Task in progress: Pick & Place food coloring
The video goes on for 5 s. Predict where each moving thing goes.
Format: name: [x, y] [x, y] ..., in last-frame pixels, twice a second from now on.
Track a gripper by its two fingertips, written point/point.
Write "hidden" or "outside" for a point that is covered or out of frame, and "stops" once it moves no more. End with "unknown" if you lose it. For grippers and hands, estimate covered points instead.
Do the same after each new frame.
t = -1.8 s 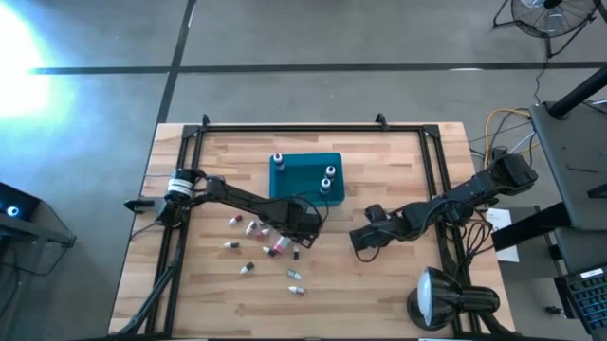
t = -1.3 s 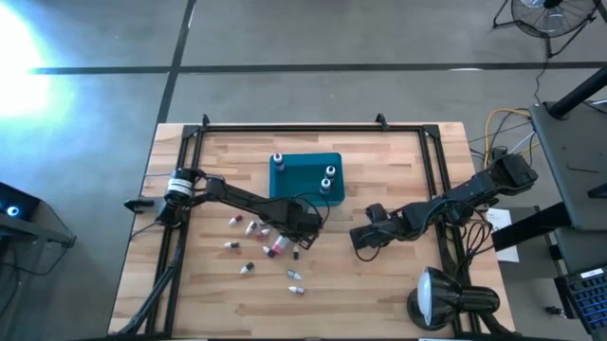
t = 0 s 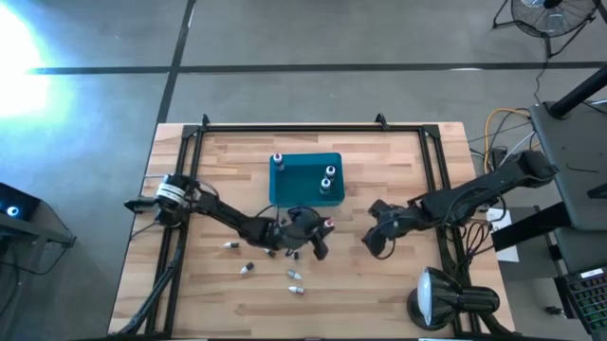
large pink food coloring bottle: [324, 225] [329, 233] [333, 241] [328, 244] [324, 245] [321, 242] stops
robot's left gripper: [331, 219]/[333, 223] [341, 223]/[343, 228] [345, 234]/[347, 240] [335, 240]/[338, 249] [331, 243]/[334, 252] [309, 240]/[313, 249] [277, 238]/[282, 246] [252, 241]/[255, 249] [244, 248]/[247, 256] stops
robot's right gripper: [362, 240]/[368, 235] [359, 239]/[364, 232] [357, 237]/[364, 232] [343, 243]/[356, 235] [340, 241]/[354, 233] [340, 242]/[354, 233] [323, 246]/[335, 231] [322, 247]/[330, 229] [314, 247]/[321, 229] [317, 242]/[322, 230] [319, 239]/[323, 232]

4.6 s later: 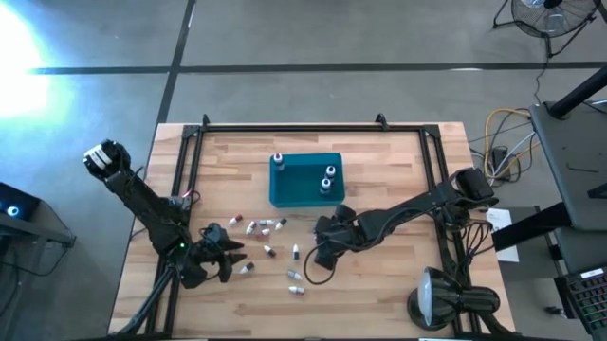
large pink food coloring bottle: [320, 239] [320, 239] [320, 239] [318, 225] [315, 173] [309, 164] stops
robot's left gripper: [244, 248]/[247, 255] [244, 247]/[247, 255] [244, 247]/[247, 254] [244, 246]/[247, 254] [244, 245]/[248, 253] [245, 243]/[248, 250] [244, 242]/[248, 250] [244, 241]/[247, 249] [243, 241]/[247, 249] [229, 242]/[234, 250] [229, 236]/[233, 245]
robot's right gripper: [319, 241]/[324, 231] [319, 239]/[322, 231] [317, 239]/[321, 230] [309, 223]/[311, 219] [310, 162]/[313, 159] [310, 162]/[314, 159] [307, 162]/[310, 159] [308, 161]/[312, 158] [304, 158]/[312, 150] [319, 191]/[325, 178] [326, 210]/[333, 198]

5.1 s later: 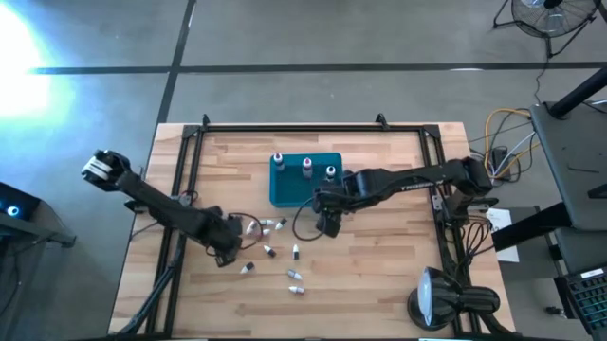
small dark green food coloring bottle: hidden hidden [241, 259] [242, 268] hidden hidden hidden hidden hidden [298, 197] [301, 200]
robot's left gripper: [229, 236]/[232, 245] [231, 239]/[231, 245] [234, 251]/[234, 251] [241, 260]/[241, 265] [243, 264]/[248, 271] [240, 264]/[247, 270] [238, 254]/[243, 259] [242, 253]/[244, 255] [288, 194]/[290, 196] [278, 180]/[285, 189] [253, 218]/[258, 228]
robot's right gripper: [326, 214]/[333, 201] [326, 233]/[335, 223] [334, 243]/[342, 234] [346, 249]/[353, 239] [351, 252]/[360, 240] [350, 248]/[359, 236] [349, 245]/[358, 234] [347, 240]/[357, 231] [351, 219]/[362, 211] [342, 246]/[348, 234] [309, 285]/[311, 270]

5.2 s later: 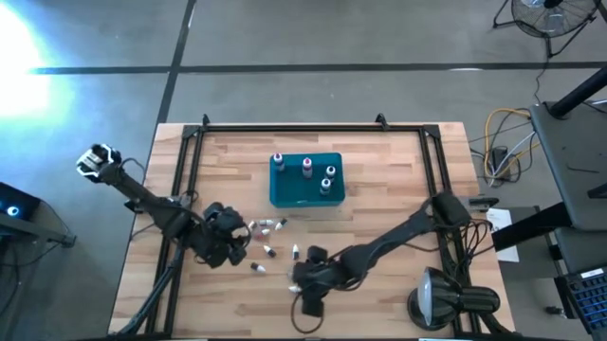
small purple food coloring bottle: [296, 290] hidden hidden hidden hidden hidden hidden [304, 198] stops
robot's left gripper: [246, 225]/[251, 235] [242, 227]/[247, 237] [242, 226]/[246, 236] [241, 226]/[246, 236] [241, 226]/[246, 236] [241, 226]/[246, 236] [241, 226]/[246, 236] [241, 226]/[246, 236] [245, 222]/[250, 232] [250, 215]/[256, 224] [255, 252]/[251, 264]
robot's right gripper: [298, 292]/[300, 278] [290, 297]/[292, 283] [294, 293]/[296, 285] [289, 269]/[290, 266] [299, 191]/[301, 188] [295, 188]/[301, 181] [307, 236]/[310, 223] [320, 264]/[321, 251] [319, 276]/[321, 263] stops

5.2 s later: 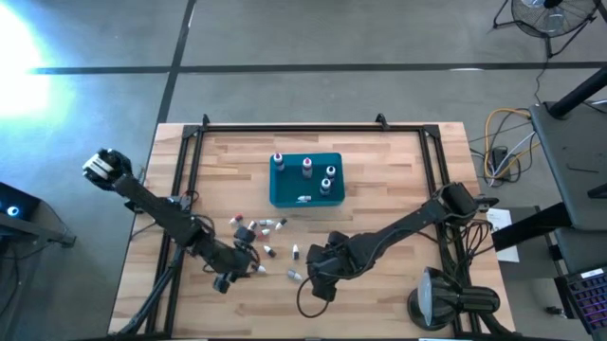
small dark blue food coloring bottle: [258, 267] hidden hidden hidden [289, 189] [291, 190] [295, 191] [295, 191] [295, 191] [294, 190] [286, 182]
robot's left gripper: [258, 264]/[252, 276] [266, 268]/[261, 279] [263, 268]/[263, 270] [279, 227]/[278, 229] [291, 173]/[292, 175] [278, 186]/[280, 199] [255, 207]/[257, 221] [251, 216]/[254, 228] [252, 216]/[255, 229] [251, 216]/[254, 229] [257, 221]/[261, 232]
robot's right gripper: [318, 274]/[322, 262] [318, 273]/[322, 261] [319, 273]/[323, 260] [316, 255]/[323, 244] [318, 254]/[324, 245] [315, 270]/[320, 260] [304, 281]/[308, 271] [295, 277]/[300, 267] [295, 274]/[298, 268] [291, 229]/[292, 227] [292, 189]/[299, 181]

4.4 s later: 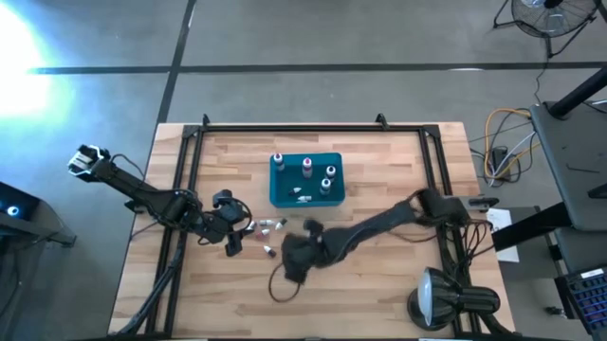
small dark blue food coloring bottle: [295, 191] [288, 184] [281, 176] [281, 175] [281, 175] [281, 175] [281, 175] [281, 175] hidden [281, 175] [281, 175]
small red food coloring bottle: hidden hidden hidden [235, 220] hidden hidden hidden hidden hidden [301, 165] [301, 165]
robot's left gripper: [251, 216]/[254, 229] [254, 219]/[258, 230] [260, 230]/[263, 242] [224, 214]/[230, 223] [228, 210]/[235, 219] [232, 215]/[238, 224] [238, 217]/[240, 221] [257, 211]/[258, 213] [290, 182]/[293, 190] [249, 196]/[253, 210] [237, 210]/[242, 222]
robot's right gripper: [292, 250]/[293, 248] [293, 187]/[298, 181] [304, 233]/[310, 217] [298, 240]/[306, 228] [299, 247]/[307, 235] [300, 249]/[307, 237] [300, 248]/[308, 236] [307, 242]/[315, 231] [318, 248]/[325, 237] [300, 249]/[310, 242] [290, 242]/[301, 238]

